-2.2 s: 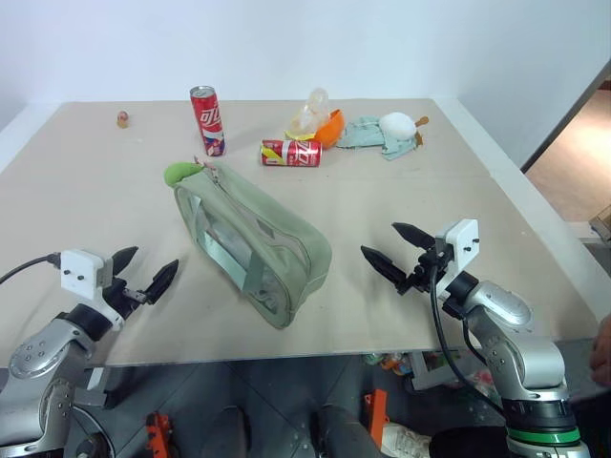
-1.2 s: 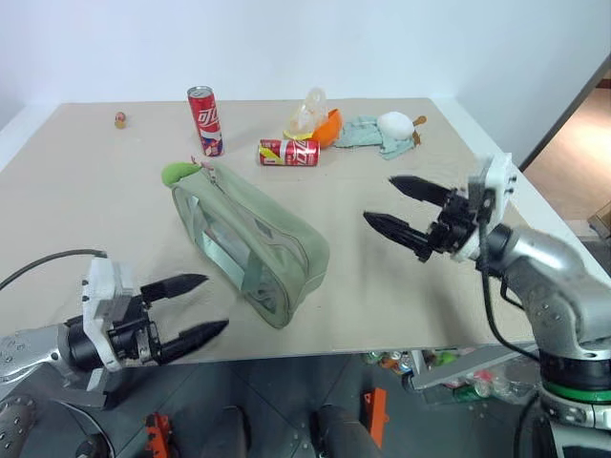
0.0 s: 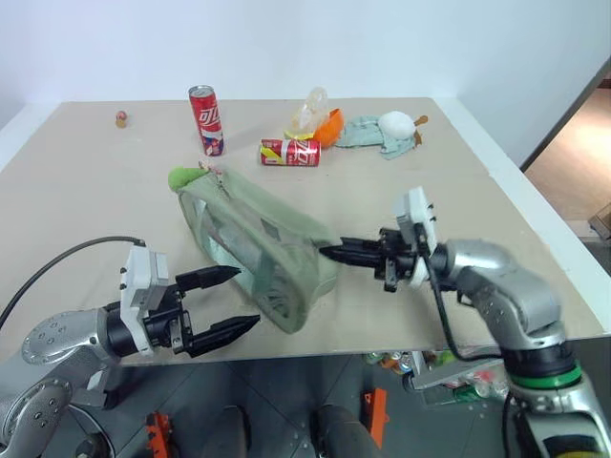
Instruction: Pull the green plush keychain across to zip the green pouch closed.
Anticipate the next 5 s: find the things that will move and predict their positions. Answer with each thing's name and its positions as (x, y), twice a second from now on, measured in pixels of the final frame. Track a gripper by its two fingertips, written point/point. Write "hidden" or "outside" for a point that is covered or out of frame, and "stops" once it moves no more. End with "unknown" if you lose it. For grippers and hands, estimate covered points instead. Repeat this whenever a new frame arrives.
green zip pouch with clear window: (260, 246) (286, 228) (290, 228) (291, 229) (287, 231) (283, 235) (276, 236) (276, 237) (277, 240) stops
green plush keychain: (187, 178) (201, 190) (205, 192) (207, 194) (200, 202) (194, 214) (185, 210) (187, 196) (192, 180) (242, 177) (270, 197)
left gripper: (241, 271)/(261, 317) (247, 270)/(267, 316) (250, 263)/(268, 310) (250, 254)/(268, 301) (237, 241)/(257, 283) (194, 209)/(218, 242) (167, 203)/(198, 227) (175, 190)/(197, 206) (188, 173)/(197, 181) (244, 174)/(249, 187) (268, 207)/(276, 235)
right gripper: (323, 248)/(319, 251) (359, 181)/(355, 200) (363, 191)/(348, 220) (361, 218)/(345, 239) (353, 228)/(347, 234) (351, 225)/(346, 232) (345, 222)/(339, 228) (345, 224)/(339, 230) (347, 227)/(342, 234) stops

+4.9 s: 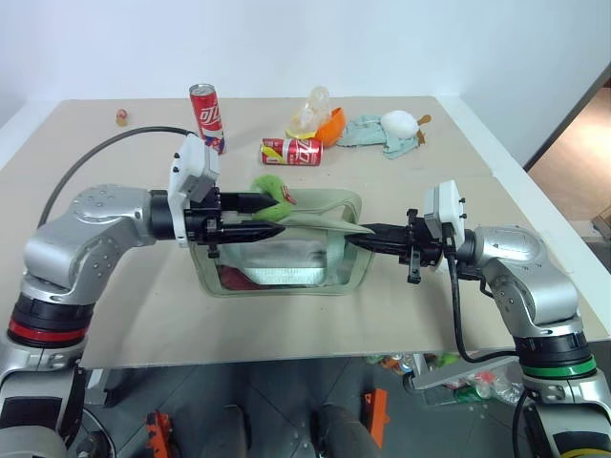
green zip pouch with clear window: (280, 241) (277, 241) (278, 242) (280, 243) (283, 244) (288, 245) (288, 245) (289, 242) (291, 236) (296, 224) (297, 228)
green plush keychain: (272, 198) (261, 193) (260, 191) (260, 192) (262, 192) (266, 193) (264, 191) (288, 176) (352, 142) (406, 156) (394, 208)
left gripper: (279, 201)/(285, 228) (224, 229)/(239, 262) (205, 225)/(219, 247) (206, 224)/(214, 235) (208, 223)/(212, 226) (216, 222)/(220, 225) (218, 222)/(222, 225) (219, 217)/(223, 220) (217, 203)/(221, 206) (222, 195)/(226, 198) (221, 204)/(232, 210)
right gripper: (350, 230)/(345, 237) (346, 226)/(341, 234) (344, 214)/(338, 232) (344, 200)/(338, 232) (328, 184)/(322, 229) (273, 177)/(269, 216) (260, 189)/(257, 206) (288, 177)/(285, 185) (359, 136)/(354, 145) (411, 146)/(405, 153) (396, 188)/(388, 198)

